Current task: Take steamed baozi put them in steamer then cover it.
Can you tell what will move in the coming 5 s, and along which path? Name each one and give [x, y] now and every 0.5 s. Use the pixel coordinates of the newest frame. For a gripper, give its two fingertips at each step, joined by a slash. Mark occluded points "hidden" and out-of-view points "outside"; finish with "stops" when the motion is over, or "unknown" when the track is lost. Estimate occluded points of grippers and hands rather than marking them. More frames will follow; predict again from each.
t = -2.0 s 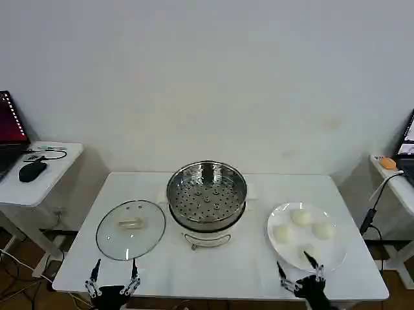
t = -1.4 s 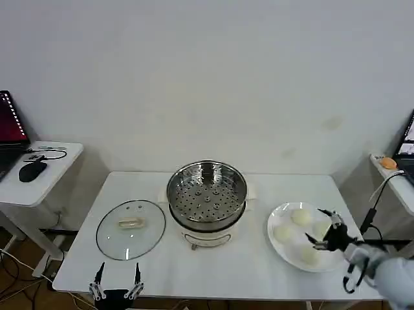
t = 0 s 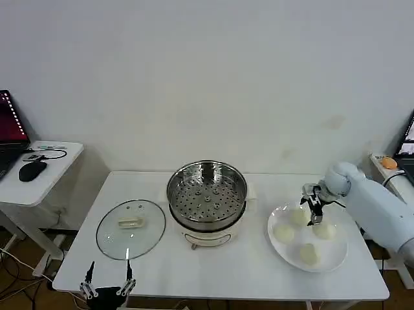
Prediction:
white baozi: [301, 217] [299, 218] [297, 203] [294, 186] [259, 162] [224, 159] [202, 174] [204, 177] stops
robot's left gripper: [98, 258]/[129, 257] [98, 258]/[128, 257] [98, 258]/[129, 257] [98, 257]/[128, 255] [93, 259]/[123, 256] [88, 259]/[119, 256] [85, 259]/[117, 255] [85, 258]/[116, 254] [84, 257]/[116, 252] [90, 252]/[122, 250] [104, 243]/[135, 245]
robot's right gripper: [305, 227]/[299, 209] [304, 227]/[300, 215] [305, 223]/[301, 211] [293, 186]/[290, 173] [251, 161]/[247, 148] [213, 167]/[204, 156] [209, 181]/[197, 174] [212, 181]/[199, 175] [213, 179]/[195, 172] [225, 159]/[209, 145] [289, 192]/[278, 173]

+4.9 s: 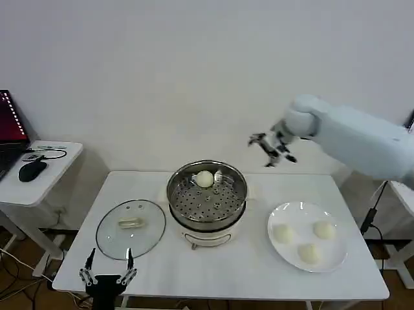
white baozi: [283, 233] [283, 233] [283, 233] [283, 233] [283, 231] [287, 223] [270, 180] [214, 170] [187, 186] [182, 194] [185, 195]
robot's left gripper: [101, 244]/[131, 245] [111, 243]/[141, 245] [112, 246]/[141, 249] [112, 247]/[141, 250] [112, 246]/[141, 249] [113, 246]/[142, 249] [110, 242]/[139, 245] [104, 241]/[134, 244] stops
robot's right gripper: [278, 180]/[267, 162] [303, 230]/[293, 210] [293, 242]/[285, 222] [287, 245]/[279, 226] [284, 240]/[280, 230] [287, 224]/[283, 213] [265, 179]/[261, 167] [201, 177]/[198, 165] [184, 198]/[181, 186] [182, 201]/[180, 190] [186, 206]/[182, 187]

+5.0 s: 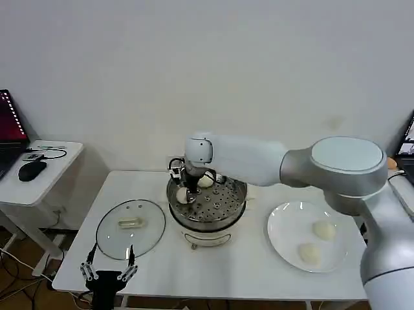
white baozi: [310, 254] [310, 254] [310, 254] [310, 254] [310, 254] [310, 254] [310, 254] [312, 254] [300, 207] [270, 174] [227, 178]
robot's left gripper: [102, 240]/[132, 242] [105, 239]/[135, 241] [110, 239]/[141, 242] [115, 242]/[145, 246] [117, 247]/[146, 252] [116, 248]/[145, 252] [115, 247]/[144, 251] [115, 248]/[144, 252] [111, 250]/[140, 253] [105, 250]/[135, 253] [99, 253]/[129, 255]
robot's right gripper: [186, 206]/[182, 187] [194, 196]/[190, 176] [250, 187]/[244, 166] [305, 216]/[297, 194] [324, 257]/[314, 235] [319, 265]/[309, 243] [314, 267]/[306, 248] [314, 261]/[308, 248] [310, 218]/[306, 206] [267, 170]/[263, 158] [224, 188]/[215, 177]

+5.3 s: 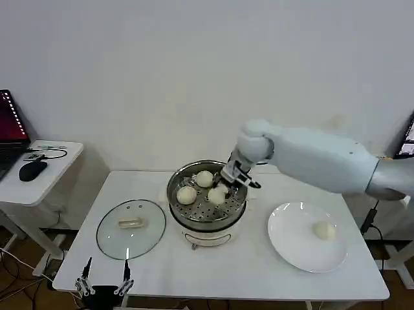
white baozi: [217, 195] [210, 211] stops
white baozi: [324, 230] [324, 230] [324, 230] [324, 230] [324, 230] [324, 230] [324, 230] [324, 229] [324, 229] [326, 226] [308, 194]
robot's left gripper: [97, 254]/[128, 256] [95, 254]/[126, 255] [95, 253]/[126, 254] [99, 249]/[130, 251] [107, 243]/[137, 247] [109, 244]/[139, 248] [108, 246]/[138, 250] [107, 247]/[136, 250] [107, 247]/[137, 251] [106, 246]/[137, 249] [111, 243]/[141, 247]
robot's right gripper: [222, 204]/[212, 196] [216, 219]/[204, 213] [219, 219]/[198, 211] [231, 189]/[213, 177] [293, 181]/[280, 164] [338, 215]/[328, 195] [340, 238]/[330, 218] [332, 245]/[324, 226] [327, 239]/[322, 226] [328, 236]/[324, 224] [319, 203]/[316, 191]

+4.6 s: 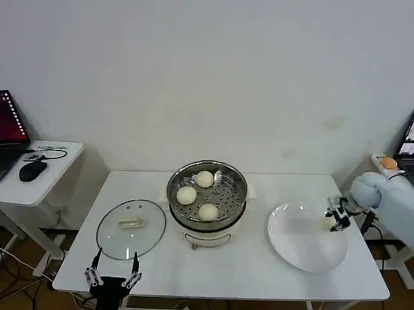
white baozi: [327, 223] [304, 187] [261, 170] [228, 175] [222, 182] [223, 187] [224, 193] stops
robot's left gripper: [107, 245]/[137, 249] [111, 242]/[141, 246] [110, 240]/[139, 244] [107, 239]/[137, 242] [107, 239]/[136, 243] [106, 240]/[136, 243] [106, 238]/[135, 241] [103, 233]/[133, 236] [108, 228]/[136, 234] [113, 220]/[135, 231] [131, 219]/[138, 233]
robot's right gripper: [329, 232]/[324, 220] [313, 195]/[309, 182] [256, 174]/[253, 161] [225, 185]/[223, 173] [225, 195]/[224, 183] [224, 202]/[222, 183] [227, 192]/[225, 172] [236, 175]/[240, 153] [232, 151]/[248, 131] [293, 189]/[317, 182] [328, 223]/[356, 221]

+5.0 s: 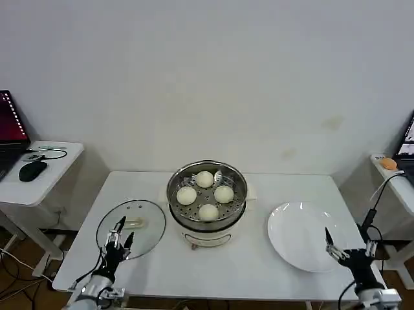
glass lid with cream handle: [131, 230] [131, 230] [131, 230] [127, 228] [119, 220] [105, 203] [132, 187] [164, 180] [194, 182] [205, 186] [207, 188]
robot's left gripper: [131, 219]/[138, 233] [127, 210]/[131, 223] [127, 204]/[130, 217] [131, 210]/[131, 210] [124, 205]/[124, 205] [105, 184]/[105, 184] [119, 162]/[119, 162] [164, 156]/[164, 156] [195, 158]/[195, 158] [207, 163]/[207, 163] [209, 167]/[209, 167]
robot's right gripper: [328, 223]/[356, 221] [338, 235]/[367, 234] [342, 241]/[372, 240] [342, 243]/[372, 243] [339, 241]/[368, 240] [332, 242]/[361, 239] [324, 243]/[351, 239] [315, 243]/[341, 240] [312, 244]/[338, 241] [306, 244]/[332, 241] [305, 245]/[330, 242]

